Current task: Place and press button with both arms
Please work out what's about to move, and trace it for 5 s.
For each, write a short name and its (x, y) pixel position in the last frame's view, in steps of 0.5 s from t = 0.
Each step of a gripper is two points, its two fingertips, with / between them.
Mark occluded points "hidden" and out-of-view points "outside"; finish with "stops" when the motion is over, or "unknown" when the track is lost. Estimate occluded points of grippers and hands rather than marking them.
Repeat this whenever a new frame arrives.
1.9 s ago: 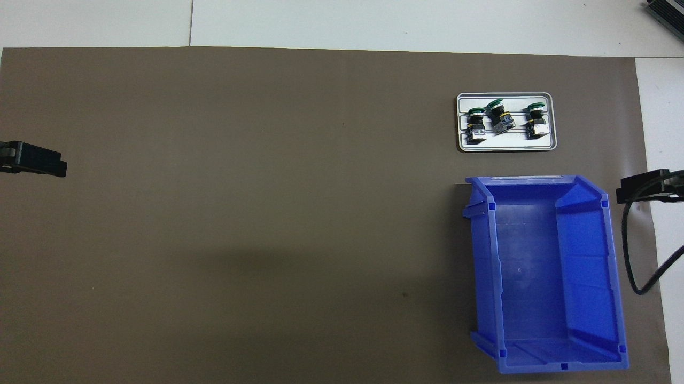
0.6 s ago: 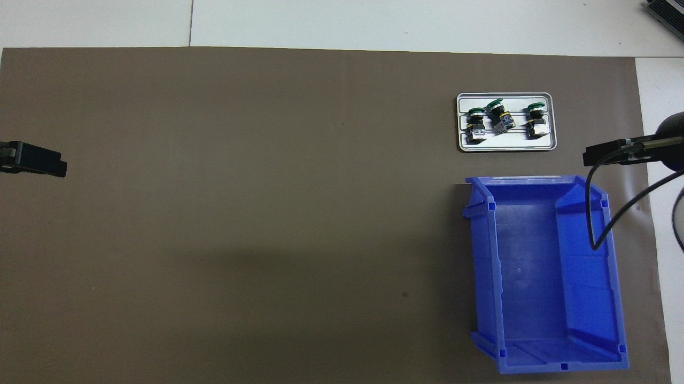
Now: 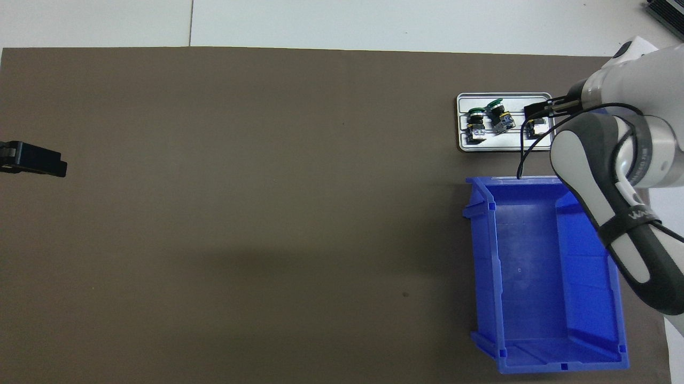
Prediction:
green push button: (500, 115) (500, 115) (500, 115) hidden hidden hidden hidden hidden hidden hidden (306, 205)
robot's right gripper: (571, 104)/(529, 113) (538, 108)/(503, 120) (524, 110)/(493, 121) (511, 116)/(495, 122) (507, 115)/(495, 117) (477, 113)/(464, 108) (393, 149)/(385, 138) (313, 192)/(313, 179) (299, 205)/(300, 192) (302, 211)/(303, 194) (307, 207)/(307, 168)

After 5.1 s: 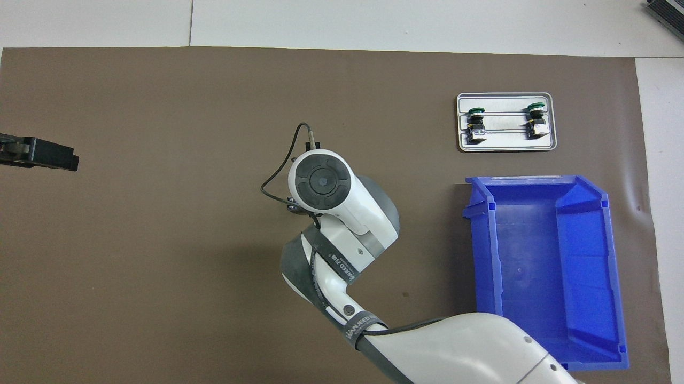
robot's left gripper: (72, 163)/(8, 159) (108, 170)/(54, 143) (154, 187)/(121, 144) (215, 211)/(200, 163) (275, 211)/(266, 169) (311, 219)/(304, 181) (322, 220)/(315, 185) (323, 218)/(316, 187) (324, 215)/(319, 190) (322, 207)/(318, 192) (322, 189)/(317, 173)
robot's right gripper: (315, 198)/(313, 159) (420, 163)/(398, 123) (546, 137)/(500, 114) (646, 156)/(589, 146) (659, 173)/(600, 164) (651, 177)/(591, 170) (656, 180)/(595, 176) stops

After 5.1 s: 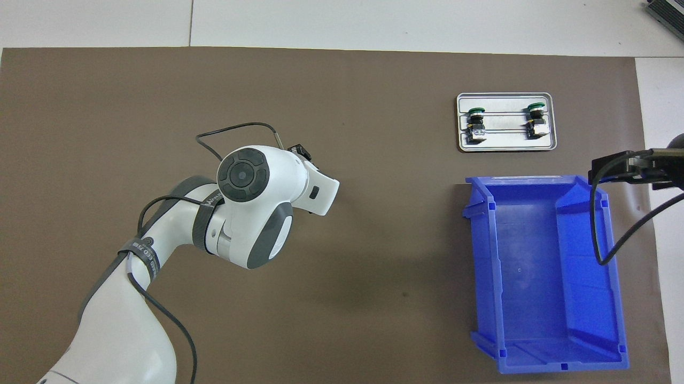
green push button: hidden (294, 170) (297, 169) (291, 180) (286, 193) (284, 204) (283, 215) (282, 223) stops
robot's left gripper: (321, 187)/(315, 171) (306, 178)/(300, 163) (305, 173)/(299, 159) (302, 185)/(296, 170) (297, 195)/(293, 179) (295, 222)/(293, 205) (294, 226)/(292, 210) (290, 233)/(286, 206) (271, 230)/(264, 195) (216, 226)/(214, 192) (180, 218)/(179, 185)

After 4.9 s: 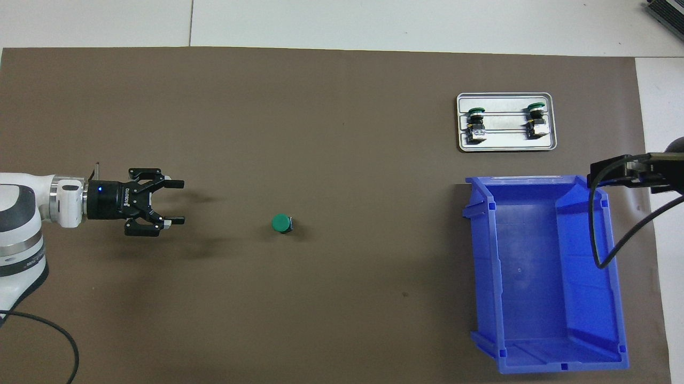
robot's left gripper: (184, 219)/(183, 186) (156, 204)/(150, 179) (188, 186)/(186, 184) (248, 187)/(247, 187) (280, 216)/(280, 216) (282, 220)/(282, 220) (276, 214)/(275, 214) (215, 193)/(210, 190) (141, 186)/(100, 178) (69, 171)/(13, 165) (59, 166)/outside
robot's right gripper: (652, 186)/(592, 181) (652, 186)/(592, 181) (653, 186)/(593, 182) (665, 177)/(605, 170) stops

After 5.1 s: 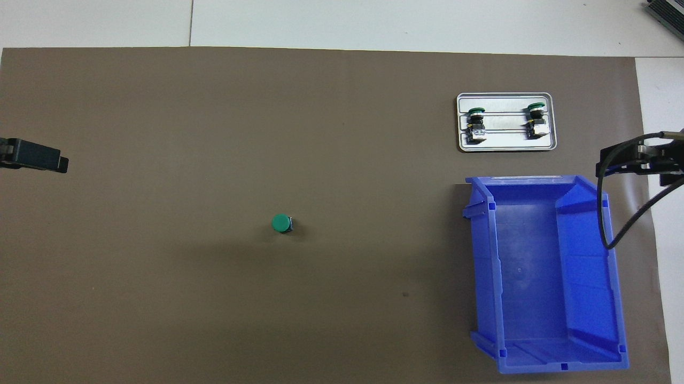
robot's left gripper: (60, 166)/(1, 162) (59, 163)/outside (60, 166)/outside (73, 176)/(13, 170) (67, 182)/(7, 177) (69, 184)/(8, 180) stops
robot's right gripper: (662, 178)/(601, 170) (662, 178)/(601, 170) (662, 179)/(601, 171) (662, 179)/(601, 171) (662, 179)/(601, 171) (662, 179)/(601, 171) (661, 179)/(601, 171) (585, 170)/(527, 161) (374, 191)/(325, 185) (311, 207)/(269, 206) (306, 213)/(266, 214)

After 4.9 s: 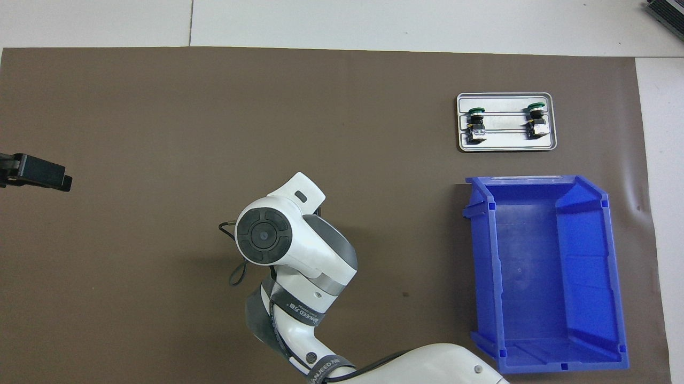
green push button: hidden hidden hidden hidden hidden (511, 146) (548, 190) (552, 220) (542, 230) (536, 243) (527, 256)
robot's right gripper: (305, 211)/(265, 212) (303, 221)/(267, 224) (296, 223)/(279, 224) (304, 206)/(285, 206) (393, 166)/(371, 163) (526, 152)/(502, 152) (553, 191)/(532, 192) (550, 224)/(532, 224) (539, 233)/(522, 232) (538, 236)/(514, 235) (553, 226)/(513, 224)

